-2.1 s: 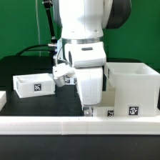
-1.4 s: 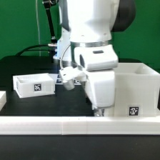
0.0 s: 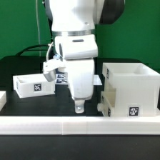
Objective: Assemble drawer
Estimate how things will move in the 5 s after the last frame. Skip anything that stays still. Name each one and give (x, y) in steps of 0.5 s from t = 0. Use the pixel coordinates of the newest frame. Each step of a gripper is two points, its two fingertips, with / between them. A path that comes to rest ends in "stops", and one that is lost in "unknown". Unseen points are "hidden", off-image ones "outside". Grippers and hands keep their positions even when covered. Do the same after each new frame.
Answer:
gripper: (78, 110)/(73, 100) (47, 96)/(51, 87) (43, 84)/(50, 77) (38, 87)/(53, 81) (33, 85)/(54, 80) (31, 81)/(53, 78) (25, 71)/(47, 69) (28, 74)/(50, 72) (34, 79)/(54, 77) (36, 86)/(56, 84) (42, 86)/(50, 85)

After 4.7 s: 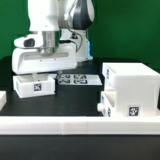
white drawer with knob: (34, 85) (35, 84) (36, 82) (49, 79) (60, 83) (68, 85) (75, 87) (82, 90) (84, 90) (86, 90) (88, 89)
gripper: (37, 87)/(55, 84) (46, 86)/(47, 85) (49, 82)/(50, 82) (61, 78)/(62, 77) (66, 80)/(67, 80) (66, 82)/(67, 81) (67, 83)/(67, 82) (73, 86)/(73, 86) (74, 87)/(74, 86) (77, 86)/(77, 85) (79, 86)/(78, 85)

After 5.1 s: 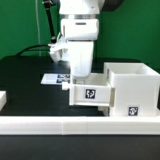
white drawer with knob: (89, 89) (92, 90) (94, 90) (96, 91) (98, 91) (98, 92) (98, 92) (98, 92) (99, 91) (104, 90) (117, 90)
gripper: (79, 86)/(79, 85) (82, 87)/(82, 87) (83, 87)/(83, 87) (87, 88)/(87, 87) (88, 88)/(88, 87) (88, 87)/(88, 82) (88, 79)/(88, 71) (67, 69)/(67, 62) (65, 89)/(65, 79) (73, 91)/(73, 81) (86, 93)/(85, 82)

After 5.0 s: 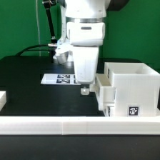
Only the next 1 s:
white drawer with knob: (117, 90) (126, 90) (126, 90)
gripper: (86, 93)/(85, 82) (95, 92)/(93, 81) (76, 93)/(76, 82)

